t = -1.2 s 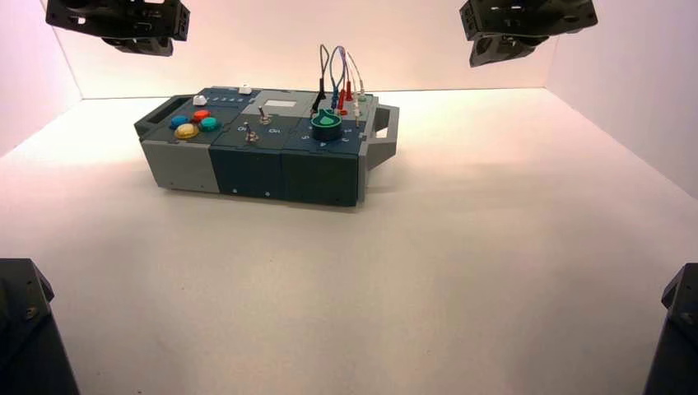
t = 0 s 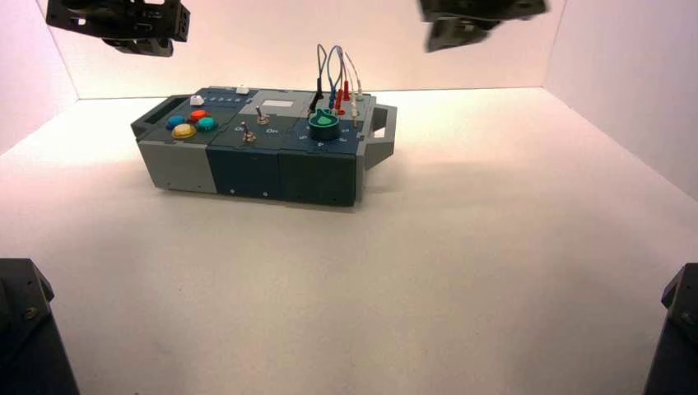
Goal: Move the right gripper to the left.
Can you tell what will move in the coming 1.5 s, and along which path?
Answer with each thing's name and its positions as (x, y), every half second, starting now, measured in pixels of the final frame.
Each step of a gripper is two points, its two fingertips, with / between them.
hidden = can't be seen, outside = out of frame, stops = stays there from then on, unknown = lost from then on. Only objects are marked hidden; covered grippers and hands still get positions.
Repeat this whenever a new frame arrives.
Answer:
right gripper: (426, 46)/(431, 47) (339, 58)/(344, 59) (245, 55)/(250, 56) (230, 52)/(234, 53)

